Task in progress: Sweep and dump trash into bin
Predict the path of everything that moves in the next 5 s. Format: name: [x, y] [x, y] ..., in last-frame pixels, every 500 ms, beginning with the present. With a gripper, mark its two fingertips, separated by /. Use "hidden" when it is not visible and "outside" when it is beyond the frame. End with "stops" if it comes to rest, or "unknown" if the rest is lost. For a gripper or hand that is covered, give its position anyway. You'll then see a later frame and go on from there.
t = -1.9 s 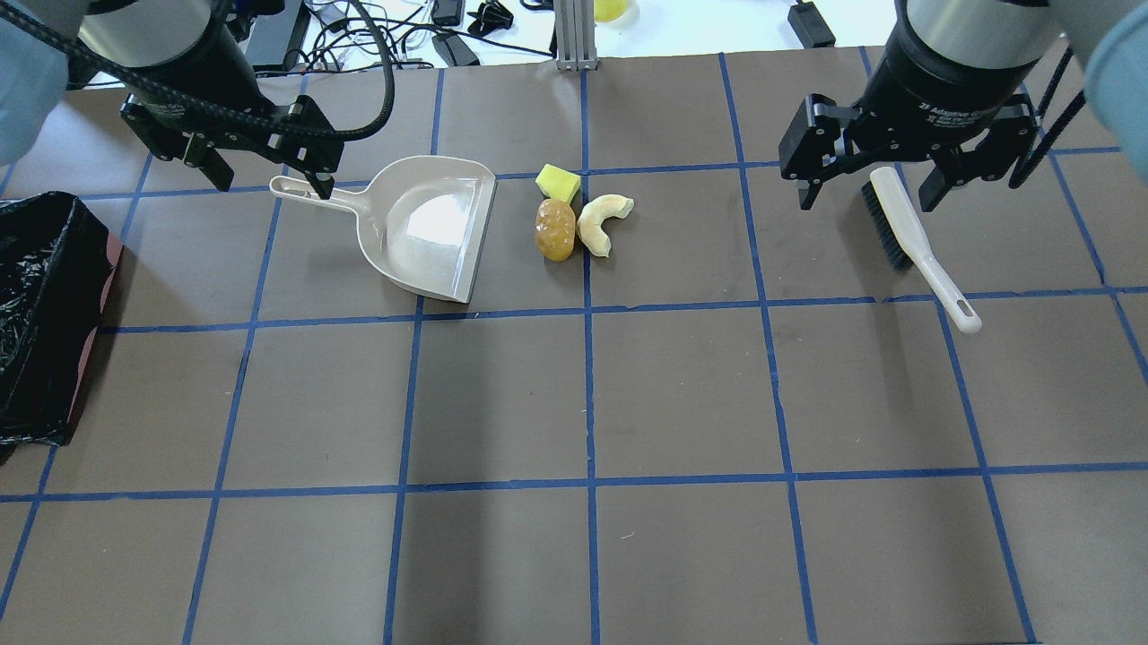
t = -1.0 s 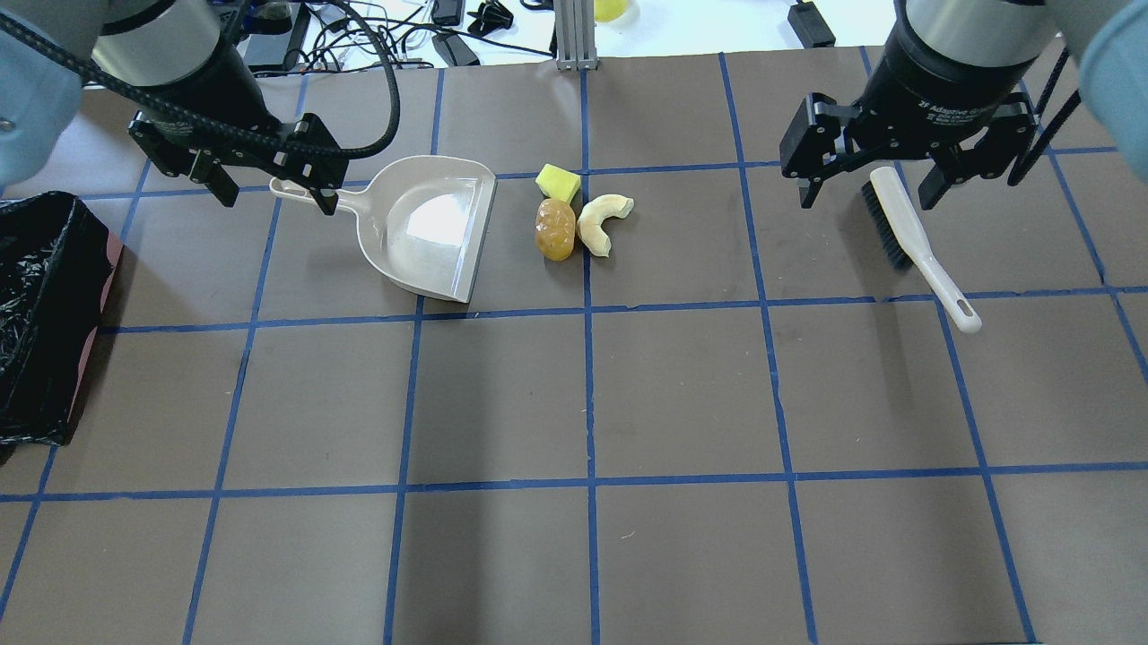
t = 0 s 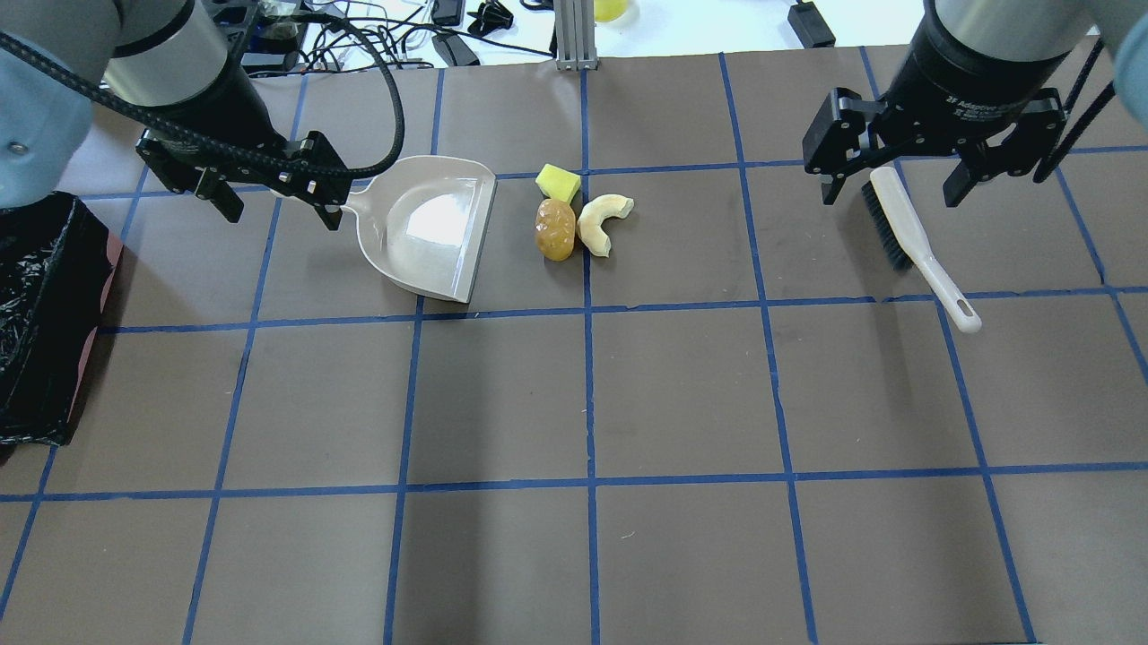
robot's left gripper: [245, 218]/[335, 224] [248, 217]/[338, 223] [268, 166]/[347, 187] [297, 151]/[346, 197] [306, 161]/[333, 209] [317, 150]/[339, 199] [318, 161]/[340, 210] [270, 144]/[298, 197] [281, 148]/[295, 202] [298, 157]/[292, 210] [310, 156]/[300, 208]
robot's right gripper: [831, 195]/[942, 198] [859, 192]/[968, 190] [982, 193]/[1082, 183] [959, 216]/[1039, 203] [933, 250]/[1001, 235] [931, 281]/[995, 265] [930, 298]/[993, 284] [930, 299]/[982, 288] [932, 301]/[972, 292] [943, 298]/[961, 294] [939, 285]/[956, 281]

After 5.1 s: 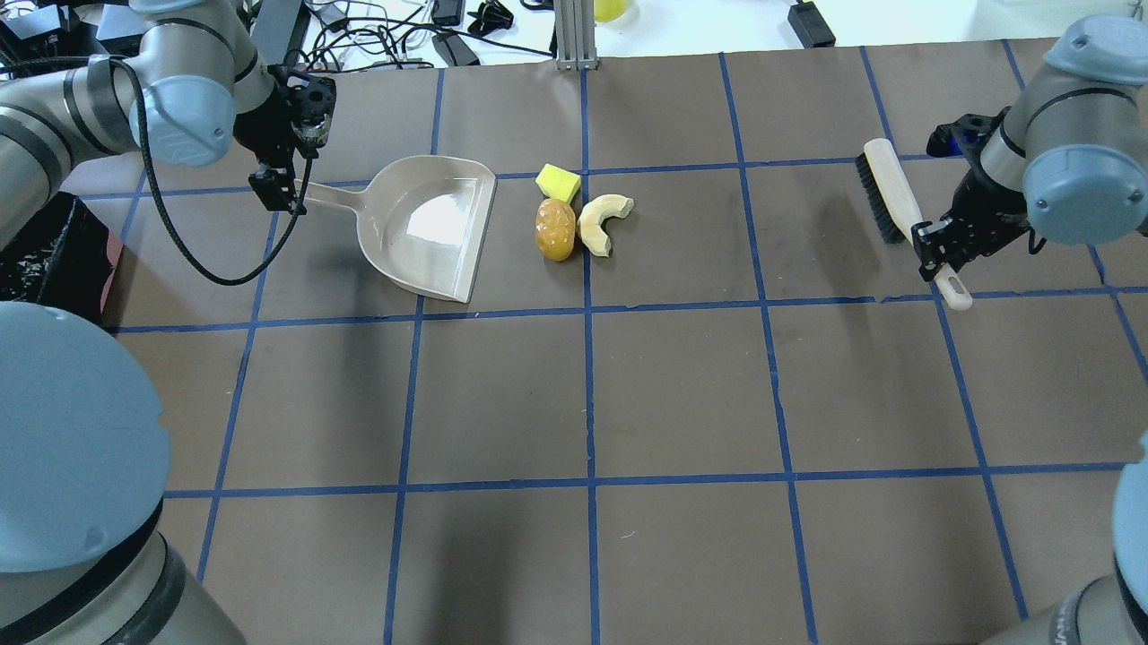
white brush with black bristles: [908, 217] [831, 207] [750, 195] [697, 195] [646, 197] [601, 206] [539, 224] [473, 242] [454, 237] [450, 223] [513, 229]
orange-brown bread roll: [556, 229] [556, 229] [556, 229] [556, 229] [555, 230] [542, 238] [499, 261] hidden hidden [460, 263] [456, 262]
pale curved croissant piece: [601, 220] [601, 220] [601, 220] [601, 220] [598, 222] [594, 226] hidden hidden hidden [527, 237] [527, 237]
robot's left gripper: [311, 162]/[301, 214] [313, 183]/[304, 232] [318, 189]/[309, 235] [320, 197]/[315, 226] [322, 199]/[319, 216] [327, 197]/[324, 215] [334, 197]/[331, 214] stops
robot's right gripper: [928, 277]/[945, 275] [835, 268]/[854, 268] [750, 252]/[770, 252] [691, 251]/[709, 250] [652, 256]/[670, 255] [608, 264]/[626, 264] [543, 282]/[560, 282] [468, 298]/[486, 300] [439, 292]/[458, 294] [438, 280]/[457, 283] [499, 281]/[518, 285]

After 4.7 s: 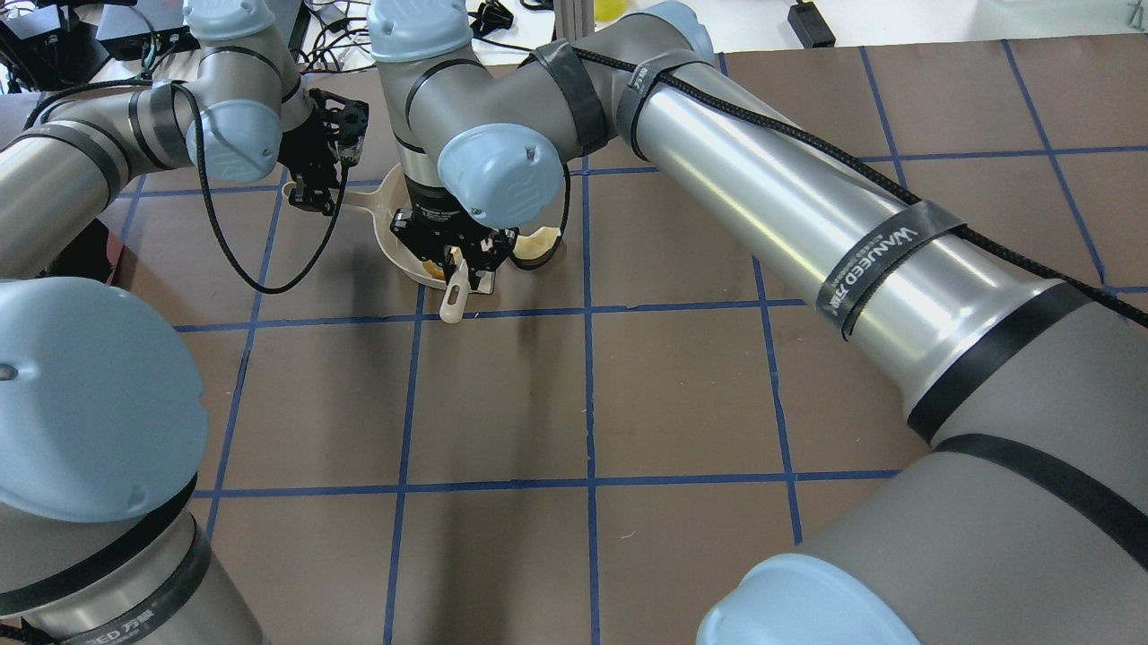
beige dustpan: [425, 215] [425, 215] [425, 215] [425, 215] [425, 215] [425, 215] [425, 215] [422, 213] [398, 206] [290, 200] [146, 202]
white brush with black bristles: [466, 219] [547, 236] [548, 264] [534, 285] [496, 275] [454, 260] [456, 249] [520, 228] [666, 206] [807, 214] [877, 222]
yellow sponge block: hidden [461, 193] [461, 193] [461, 193] hidden hidden hidden hidden [422, 178] [318, 172] [178, 172]
orange-brown bread roll: [456, 262] [456, 262] [455, 260] [453, 258] [452, 256] hidden hidden [422, 249] [396, 243] [279, 239] [130, 245]
pale curved croissant piece: [527, 237] [527, 237] hidden hidden hidden hidden hidden hidden [427, 211] [320, 206] [178, 209]
robot's left gripper: [336, 199]/[333, 217] [336, 200]/[333, 218] [335, 195]/[331, 212] [336, 195]/[332, 212] [336, 195]/[332, 213] [336, 196]/[332, 213] [336, 197]/[332, 214] [337, 198]/[334, 215] [317, 193]/[314, 210] [194, 180]/[187, 198] [43, 186]/[33, 206]
robot's right gripper: [455, 281]/[475, 284] [533, 295]/[552, 299] [554, 332]/[572, 336] [521, 343]/[539, 347] [486, 330]/[503, 335] [437, 315]/[453, 320] [431, 298]/[448, 304] [494, 294]/[512, 299] [648, 269]/[669, 271] [808, 278]/[830, 279] [889, 285]/[910, 285]

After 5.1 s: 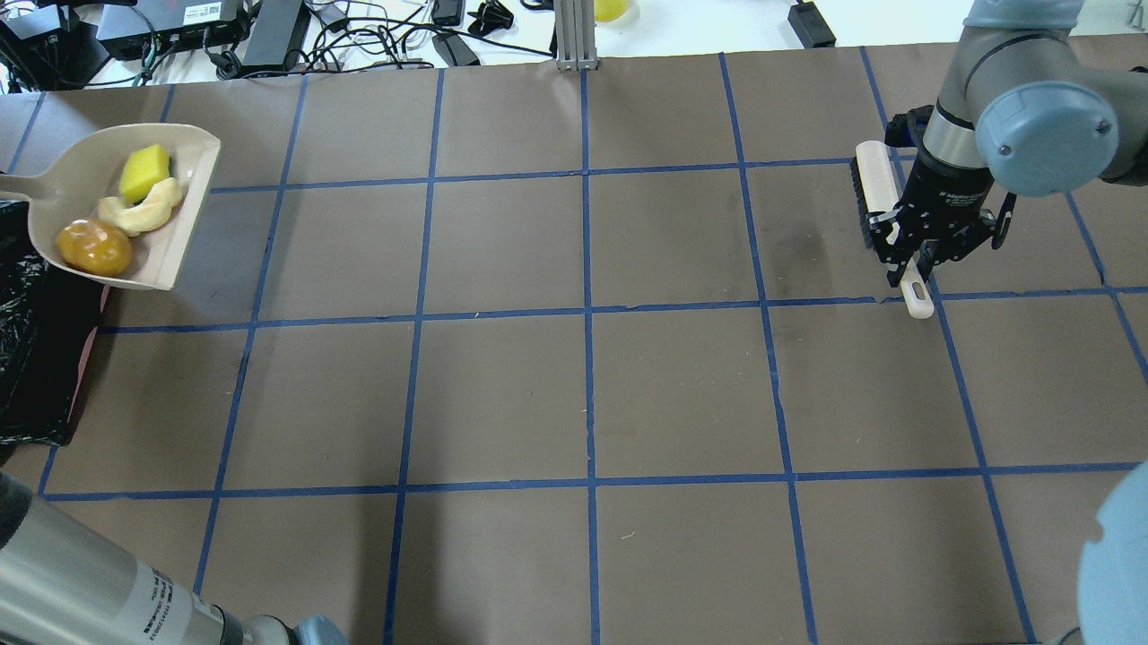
beige dustpan: [111, 202] [11, 202] [0, 220] hidden hidden hidden hidden hidden hidden hidden hidden
white brush with black bristles: [888, 222] [907, 225] [916, 232] [919, 236] stops
yellow sponge block: [143, 172] [29, 170] hidden hidden hidden hidden hidden hidden hidden hidden hidden
orange-brown bread roll: [95, 247] [9, 254] hidden hidden hidden hidden hidden [22, 283] stops
pale curved croissant piece: [143, 210] [35, 210] hidden hidden hidden hidden hidden [9, 337] [5, 345] [1, 354] [0, 355]
robot's left gripper: [5, 186]/outside outside outside outside outside outside outside outside outside outside outside
robot's right gripper: [895, 282]/[916, 282] [919, 284]/[940, 283] [934, 290]/[954, 288] [933, 292]/[953, 290] [926, 291]/[957, 288] [920, 266]/[990, 261] [940, 226]/[1023, 224] [927, 197]/[1022, 196] [839, 212]/[935, 212] [792, 205]/[888, 206] [784, 211]/[879, 204]

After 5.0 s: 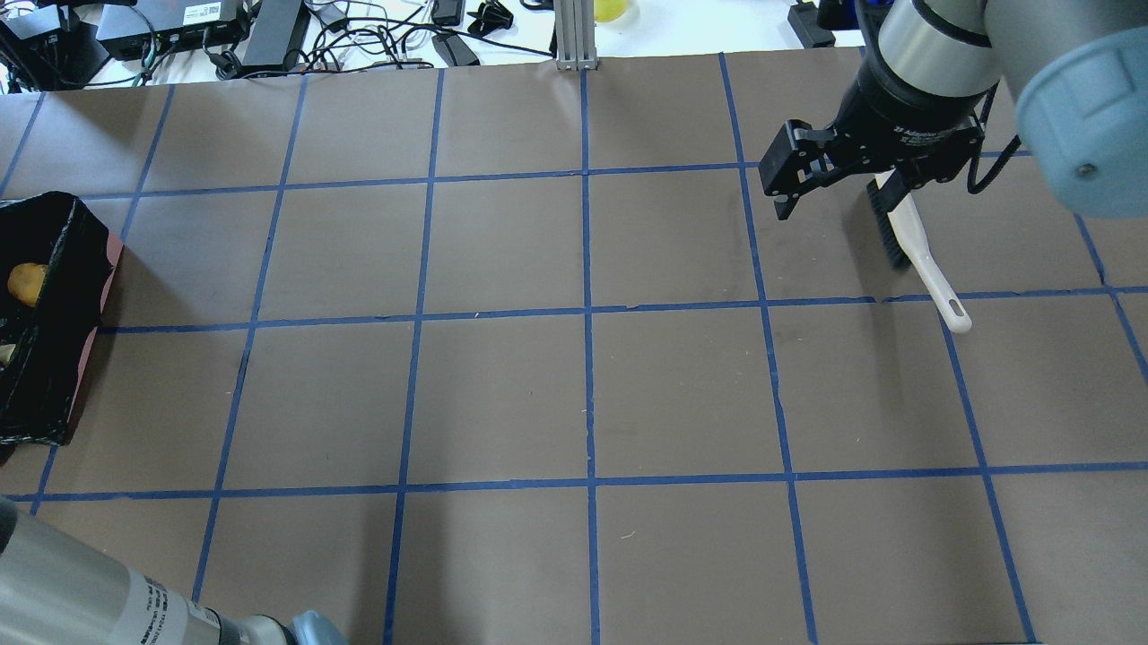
beige dustpan: hidden hidden hidden hidden [0, 215] [42, 195] [150, 169] [264, 162] [322, 174] [366, 190] [399, 203]
robot's left gripper: outside outside outside outside outside outside [32, 111]/[18, 134] [176, 134]/[167, 154] [255, 159]/[249, 177] [281, 179]/[276, 196] [307, 184]/[302, 200]
robot's right gripper: [784, 210]/[879, 204] [792, 212]/[887, 206] [803, 213]/[899, 209] [815, 234]/[914, 231] [821, 240]/[921, 239] [825, 240]/[926, 237] [826, 234]/[926, 231] stops

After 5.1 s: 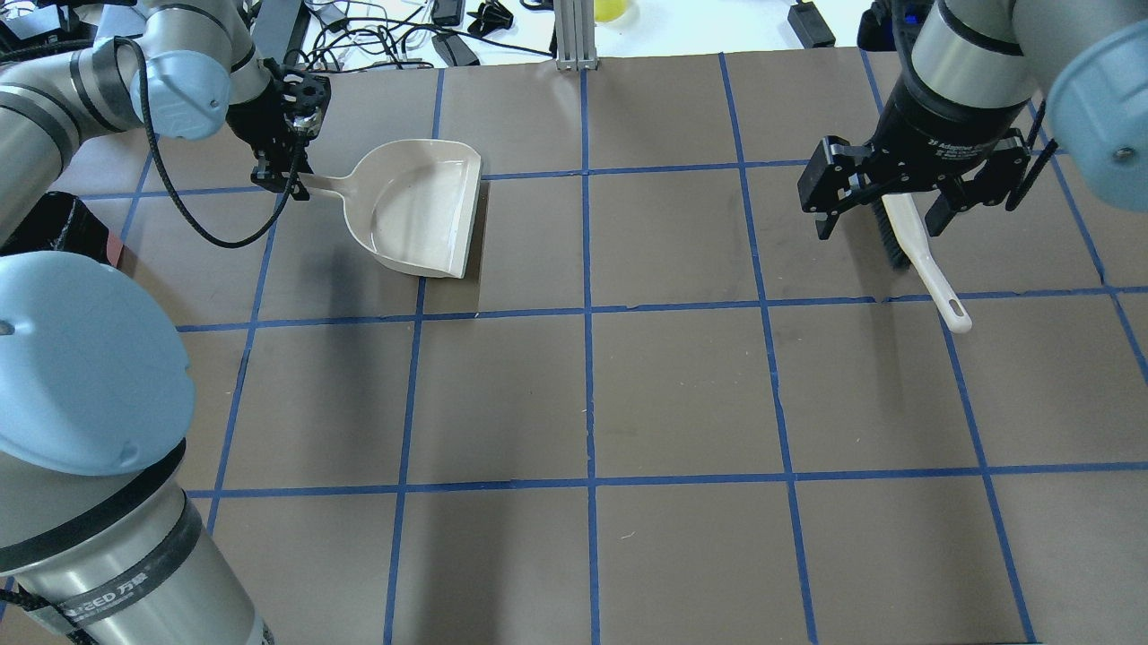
robot's left gripper: [309, 185]/[304, 201] [315, 195]/[309, 212] [307, 187]/[300, 210] [321, 155]/[315, 194] [314, 125]/[320, 166] [293, 123]/[318, 166] [257, 155]/[315, 188] [222, 167]/[311, 190] [221, 167]/[313, 187] [233, 173]/[323, 190] [239, 183]/[331, 190]

